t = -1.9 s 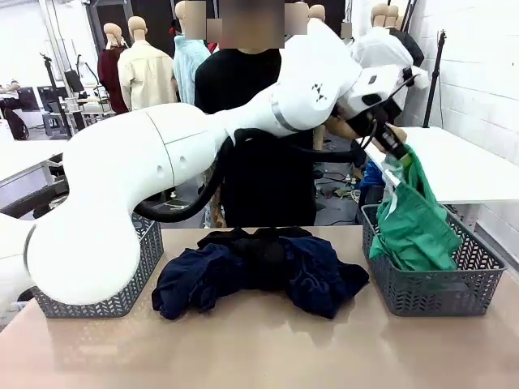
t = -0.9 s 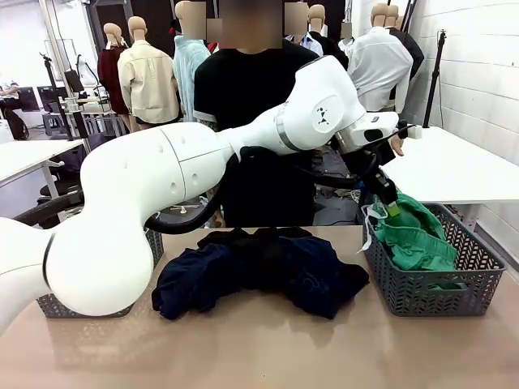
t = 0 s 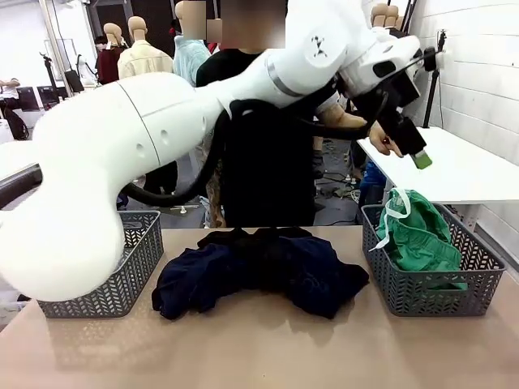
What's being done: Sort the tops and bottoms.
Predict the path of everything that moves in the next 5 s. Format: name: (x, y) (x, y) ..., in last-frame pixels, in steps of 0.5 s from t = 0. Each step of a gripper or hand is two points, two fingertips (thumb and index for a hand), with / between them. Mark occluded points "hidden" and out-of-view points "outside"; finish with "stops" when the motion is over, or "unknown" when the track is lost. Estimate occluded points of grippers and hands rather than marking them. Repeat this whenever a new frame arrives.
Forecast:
hand on the right: (388, 154)/(401, 157) (388, 156)/(401, 159) (384, 161)/(397, 166) (351, 199)/(361, 207) (323, 226)/(331, 234) (316, 231)/(324, 240) stops
robot's left gripper: (430, 170)/(415, 156) (413, 123)/(396, 108) (412, 118)/(392, 105) (339, 100)/(322, 89) (285, 89)/(263, 86) (218, 112)/(195, 101) (239, 113)/(216, 104) (180, 148)/(157, 140) (128, 171)/(103, 168) stops
robot's right gripper: outside outside outside outside outside outside outside outside outside outside outside/(505, 99)

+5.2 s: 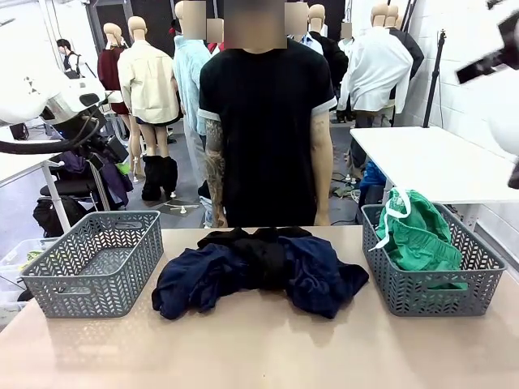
navy blue shorts: (321, 276) (321, 276) (321, 276) (321, 276) (321, 276) (321, 276) (321, 276) (321, 276) (321, 276) (324, 270) (328, 259)
robot's right gripper: (511, 52)/(458, 75) (384, 122)/(361, 144) (382, 170)/(367, 191) (387, 156)/(372, 179) (356, 171)/(346, 193) (317, 211)/(311, 228) (315, 236)/(309, 254) (315, 245)/(310, 263) (312, 251)/(308, 262) (309, 257)/(308, 259) (322, 234)/(321, 236)

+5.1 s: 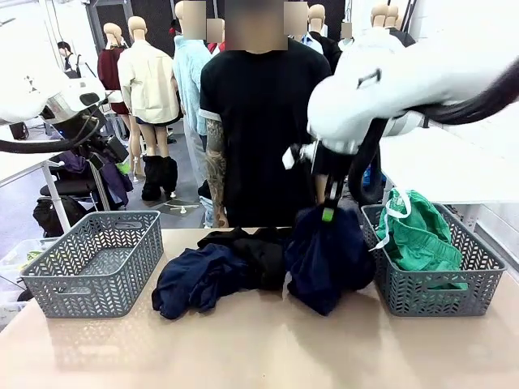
navy blue shorts: (328, 257) (348, 193) (341, 156) (331, 132) (332, 133) (332, 133) (342, 135) (365, 141) (388, 147) (404, 163) (409, 192)
hand on the left: (227, 229)/(221, 238) (226, 229)/(221, 238) (226, 229)/(220, 238) (224, 229)/(219, 238) (219, 229)/(213, 238) (216, 228)/(209, 238) (215, 228)/(209, 238) (218, 229)/(212, 238) (221, 230)/(215, 239) stops
hand on the right: outside outside outside (330, 219)/(339, 226) (388, 163)/(403, 162) (396, 150)/(410, 150) (392, 148)/(406, 151) outside outside outside outside
robot's right gripper: (328, 221)/(328, 222) (350, 139)/(350, 141) (337, 66)/(337, 68) (337, 67)/(336, 69) (337, 67)/(336, 69) (337, 67)/(336, 69) (337, 67)/(336, 69) (350, 60)/(349, 62) (409, 63)/(407, 65) (428, 114)/(426, 115) (452, 152)/(450, 153)

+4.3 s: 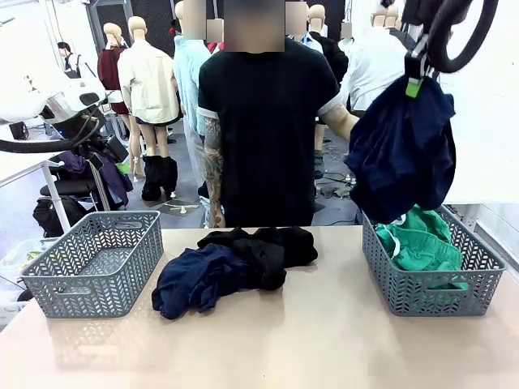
green drawstring shorts: (421, 246) (422, 251) (424, 255) (424, 257) stops
navy blue shorts: (401, 151) (407, 180) (412, 210) (416, 221) (419, 227) stops
hand on the right: outside outside (392, 162)/(408, 160) (391, 163)/(407, 163) (390, 164)/(406, 166) (381, 173)/(397, 178) (339, 217)/(350, 221) (313, 231)/(320, 240) stops
robot's left gripper: (127, 172)/(103, 168) (127, 172)/(103, 168) (128, 172)/(103, 168) (128, 172)/(103, 168) (128, 172)/(103, 168) (128, 172)/(103, 168) (128, 172)/(103, 168) (127, 172)/(103, 168) (127, 172)/(103, 168) (153, 167)/(131, 160) (237, 180)/(221, 171)
robot's right gripper: (418, 96)/(416, 98) (452, 136)/(449, 137) (430, 180)/(428, 181) (432, 184)/(421, 186) (452, 154)/(421, 161) (467, 127)/(428, 139) (468, 134)/(430, 145) outside/(477, 136) outside outside outside

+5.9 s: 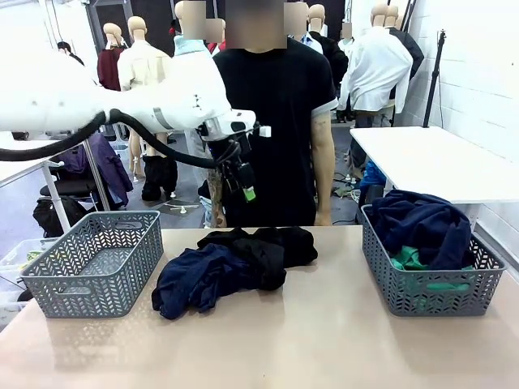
black drawstring shorts: (259, 253) (259, 253) (259, 253) (259, 253) (259, 255) (259, 256) (260, 256) (261, 255) (262, 249) (262, 232) (252, 174)
robot's left gripper: (253, 199)/(238, 190) (266, 222)/(254, 213) (272, 234)/(260, 225) (266, 245)/(254, 235) (261, 253)/(248, 246) (259, 259)/(252, 255) (256, 258)/(255, 258) (259, 249)/(258, 248) (261, 214)/(261, 213) (260, 172)/(260, 171) (259, 107)/(258, 106)

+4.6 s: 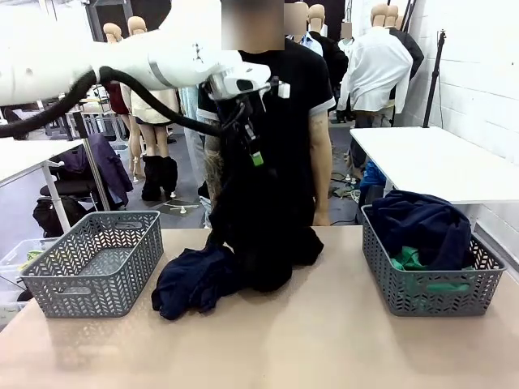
black drawstring shorts: (262, 228) (250, 161) (250, 141) (244, 137) (249, 137) (245, 135) (248, 137) (256, 130) (364, 120) (423, 155) (425, 199)
hand on the right: (314, 230)/(322, 239) (314, 230)/(322, 239) (314, 230)/(322, 239) (354, 200)/(367, 201) (398, 147)/(413, 147) (394, 147)/(408, 147) (395, 146)/(408, 149) (394, 142)/(408, 144) (395, 139)/(409, 140) outside (391, 138)/(406, 140)
robot's left gripper: (261, 164)/(260, 163) (259, 86)/(258, 85) (259, 34)/(258, 33) (260, 43)/(259, 42) (260, 42)/(259, 41) (260, 42)/(259, 41) (260, 42)/(259, 41) (286, 31)/(284, 30) (394, 13)/(392, 12) (439, 59)/(438, 58) (439, 111)/(438, 110)

